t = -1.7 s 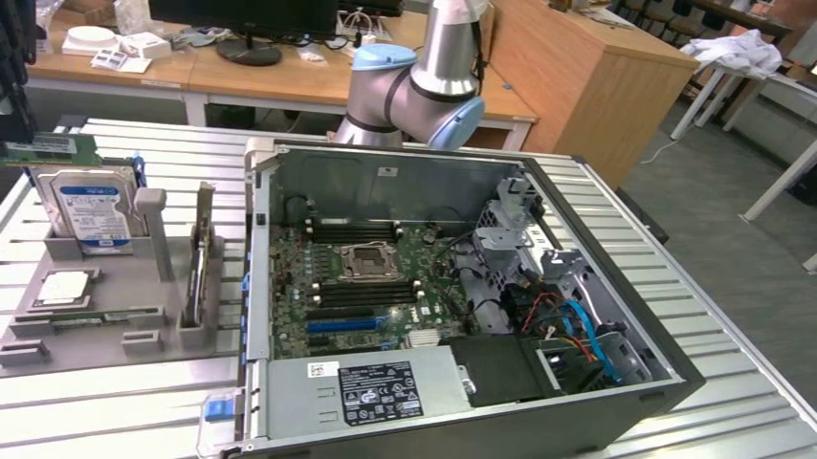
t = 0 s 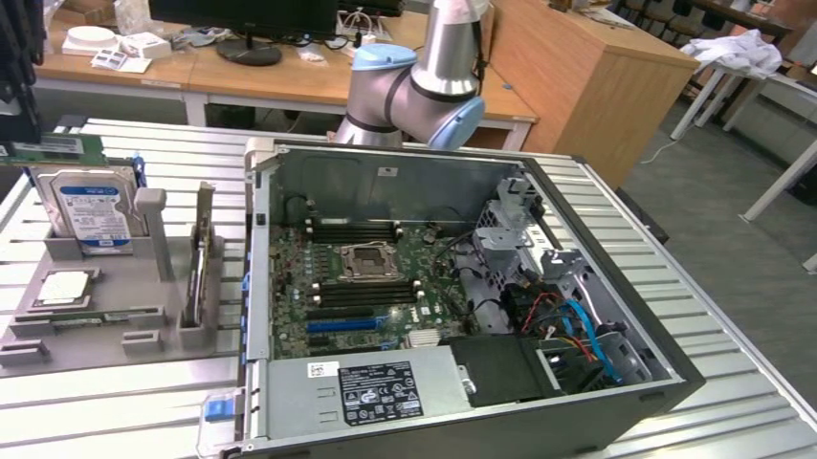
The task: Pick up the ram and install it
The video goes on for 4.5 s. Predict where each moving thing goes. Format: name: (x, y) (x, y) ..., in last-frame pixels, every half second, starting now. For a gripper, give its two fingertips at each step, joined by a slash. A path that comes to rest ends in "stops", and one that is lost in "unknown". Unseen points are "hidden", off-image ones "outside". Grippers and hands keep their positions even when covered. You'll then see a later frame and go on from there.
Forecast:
green RAM stick: (8, 148) (15, 148) (25, 148) (36, 148) (50, 148) (65, 148) (80, 148) (93, 148) (104, 148) (116, 148)
robot gripper: (19, 143)/(24, 139) (27, 143)/(32, 139) (39, 143)/(43, 139) (50, 144)/(55, 140) (68, 144)/(73, 141) (86, 145)/(91, 141) (105, 145)/(109, 141) (120, 145)/(124, 142) (135, 145)/(138, 142) (150, 145)/(153, 142)

